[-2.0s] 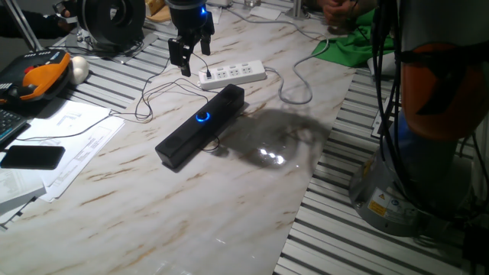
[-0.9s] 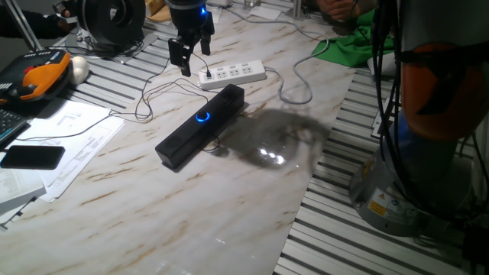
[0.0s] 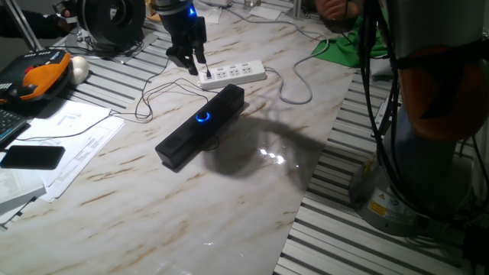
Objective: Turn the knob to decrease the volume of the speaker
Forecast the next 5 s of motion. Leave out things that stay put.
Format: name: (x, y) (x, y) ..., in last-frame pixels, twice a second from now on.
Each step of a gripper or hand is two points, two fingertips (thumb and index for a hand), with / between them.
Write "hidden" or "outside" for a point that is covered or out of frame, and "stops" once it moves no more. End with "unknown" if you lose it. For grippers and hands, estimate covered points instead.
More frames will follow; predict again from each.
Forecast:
human hand on the left: (328, 5)/(322, 9) (328, 5)/(322, 9) (328, 5)/(322, 9) (328, 5)/(322, 9) (328, 5)/(322, 9) (328, 5)/(322, 9) (328, 5)/(322, 9) (327, 5)/(321, 9) (326, 5)/(320, 9) (322, 5)/(317, 11) (313, 9)/(311, 18)
gripper: (196, 72)/(203, 62) (199, 67)/(200, 67) (199, 67)/(199, 67) (200, 67)/(200, 67) (199, 67)/(199, 67) (199, 68)/(199, 68) (199, 68)/(199, 68) (199, 68)/(199, 68) (195, 72)/(200, 71) (186, 85)/(200, 83) (184, 97)/(202, 95)

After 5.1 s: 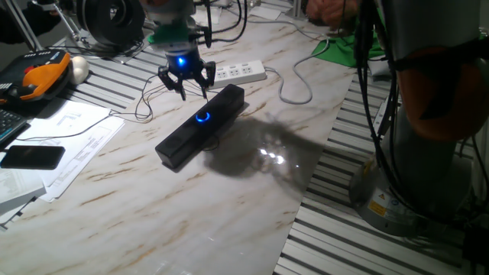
black soundbar speaker: (200, 126) (200, 126) (200, 126) (202, 126) (208, 124) (212, 120) (214, 117) stops
human hand on the left: (311, 10)/(310, 19) (279, 39)/(283, 51) (240, 76)/(250, 92) (239, 86)/(250, 104) (250, 89)/(259, 107) (258, 88)/(266, 108) (262, 87)/(268, 108) (263, 86)/(267, 108) (262, 87)/(268, 108) stops
human hand on the right: outside outside (309, 11)/(312, 17) (308, 13)/(311, 19) (308, 16)/(312, 23) (308, 18)/(314, 25) stops
gripper: (185, 98)/(203, 96) (188, 105)/(205, 104) (189, 108)/(207, 109) (190, 112)/(207, 113) (190, 112)/(207, 112) (190, 112)/(207, 112) (191, 112)/(208, 110) (199, 104)/(216, 102) (204, 101)/(220, 99) stops

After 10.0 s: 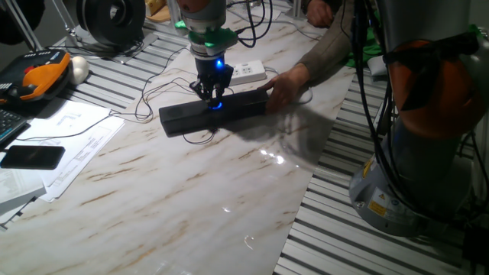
gripper: (211, 106)/(218, 101) (211, 106)/(217, 101) (211, 107)/(216, 101) (211, 108)/(214, 102) (211, 108)/(214, 101) (212, 108)/(213, 101) (212, 108)/(213, 101) (211, 107)/(212, 101) (210, 108)/(212, 98) (207, 105)/(213, 89) (211, 105)/(218, 95)

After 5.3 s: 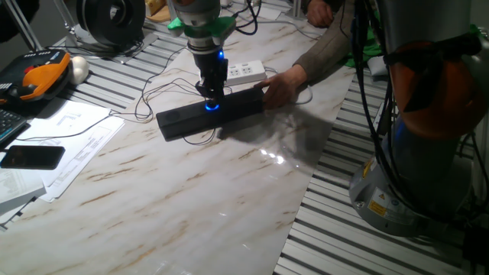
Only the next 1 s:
gripper: (217, 103)/(221, 97) (223, 100)/(223, 100) (227, 101)/(227, 101)

